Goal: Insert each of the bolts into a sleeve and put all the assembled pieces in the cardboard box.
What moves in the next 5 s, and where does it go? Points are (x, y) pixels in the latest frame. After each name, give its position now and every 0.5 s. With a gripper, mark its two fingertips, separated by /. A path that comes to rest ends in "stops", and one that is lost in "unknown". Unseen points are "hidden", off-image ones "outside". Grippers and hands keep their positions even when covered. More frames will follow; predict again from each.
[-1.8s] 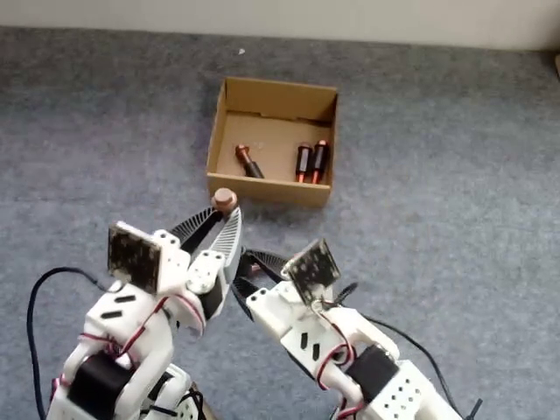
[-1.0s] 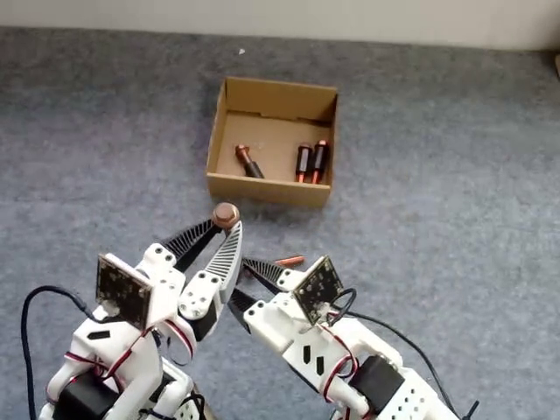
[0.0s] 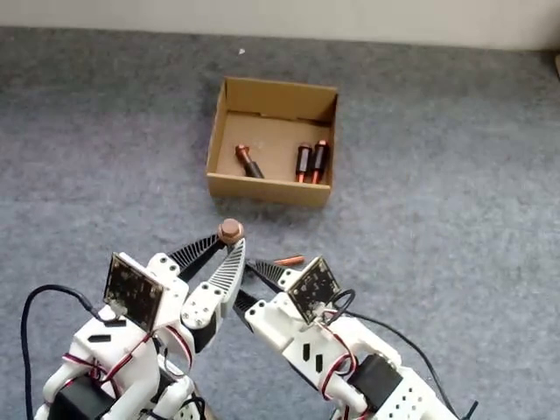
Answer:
copper bolt: (231, 246) (239, 255) (251, 251) (265, 241) (276, 199) (268, 140) (271, 152) hidden (273, 159) stops
black sleeve: (238, 276) (236, 276) (250, 262) (266, 244) (276, 200) (268, 140) (270, 149) hidden (272, 157) stops
left gripper: (222, 237)/(243, 239) (231, 246)/(252, 250) (205, 232)/(239, 238) (180, 215)/(219, 221) (166, 200)/(189, 200) (167, 200)/(185, 200) (152, 198)/(169, 197) (126, 199)/(142, 197) (106, 200)/(122, 196) (91, 202)/(107, 197) (86, 204)/(101, 198)
right gripper: (227, 281)/(242, 262) (227, 281)/(243, 262) (239, 264)/(257, 249) (253, 245)/(273, 234) (263, 205)/(284, 197) (256, 148)/(278, 141) (260, 143)/(279, 140) (247, 219)/(265, 214) (223, 277)/(243, 273) (197, 302)/(220, 303) (188, 305)/(211, 309)

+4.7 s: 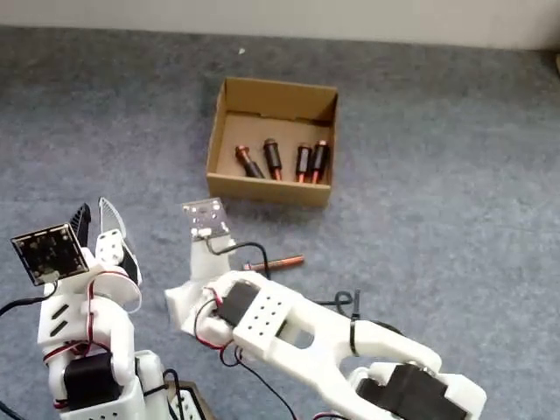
copper bolt: (272, 265) (272, 265) (272, 265) (272, 265) (272, 265) (272, 265) (272, 265) (272, 265) (266, 260) (256, 251) (246, 242)
black sleeve: hidden hidden hidden hidden hidden (278, 231) (349, 198) stops
left gripper: (86, 204)/(101, 198) (86, 204)/(101, 198) (86, 204)/(101, 198) (86, 204)/(101, 198) (92, 203)/(108, 197) (131, 203)/(148, 201) (193, 226)/(212, 228) (223, 251)/(243, 264) (225, 252)/(246, 266) (210, 236)/(230, 246) (195, 221)/(215, 226)
right gripper: (186, 305)/(211, 310) (189, 304)/(211, 309) (191, 303)/(212, 309) (193, 302)/(213, 308) (204, 290)/(222, 295) (265, 235)/(287, 232) (336, 196)/(359, 199) stops

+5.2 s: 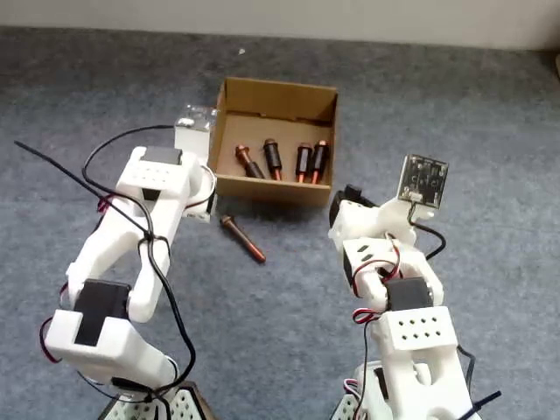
copper bolt: (242, 239) (243, 239) (243, 239) (229, 232) hidden hidden (175, 196) (202, 215) (218, 231) (226, 244) (235, 250)
black sleeve: (350, 197) (350, 197) (350, 197) (341, 208) (312, 228) (275, 254) (241, 280) (234, 264) (231, 259) (232, 260) (236, 255)
left gripper: (189, 214)/(208, 218) (211, 221)/(228, 223) (233, 228)/(248, 228) (221, 217)/(237, 217) (200, 207)/(218, 207) (180, 196)/(200, 194) (164, 186)/(185, 180) (190, 205)/(212, 202) (204, 214)/(230, 216) (210, 217)/(241, 225) (213, 217)/(245, 230)
right gripper: (337, 195)/(360, 199) (337, 195)/(360, 199) (337, 195)/(360, 199) (327, 208)/(350, 209) (299, 229)/(321, 226) (262, 255)/(283, 246) (228, 282)/(246, 266) (222, 267)/(238, 248) (221, 262)/(238, 241) (223, 263)/(243, 240) (227, 258)/(250, 235)

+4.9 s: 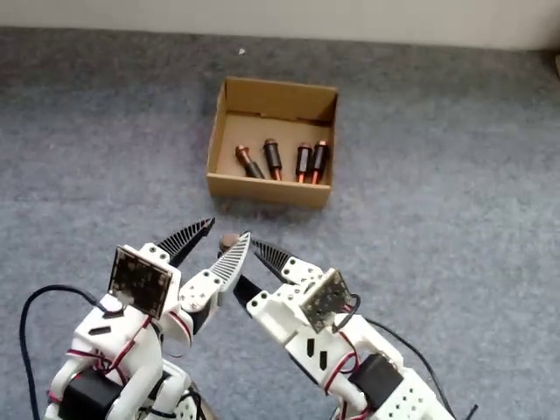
copper bolt: (232, 255) (250, 229) (268, 203) (272, 162) (282, 154) (290, 163) stops
black sleeve: (233, 261) (250, 232) (267, 204) (271, 162) (282, 156) (290, 169) stops
left gripper: (214, 219)/(249, 233) (205, 210)/(228, 219) (196, 201)/(206, 204) (193, 198)/(198, 199) (193, 198)/(198, 199) (193, 198)/(198, 199) (193, 198)/(198, 199) (193, 199)/(199, 199) (190, 211)/(195, 212) (170, 261)/(177, 263) (155, 292)/(162, 294)
right gripper: (224, 264)/(247, 240) (239, 233)/(262, 214) (253, 202)/(277, 189) (258, 157)/(280, 148) (270, 150)/(290, 144) (279, 151)/(294, 148) (290, 155)/(298, 153) (303, 188)/(309, 188) (312, 236)/(318, 236) (314, 276)/(321, 274) (317, 295)/(324, 293)

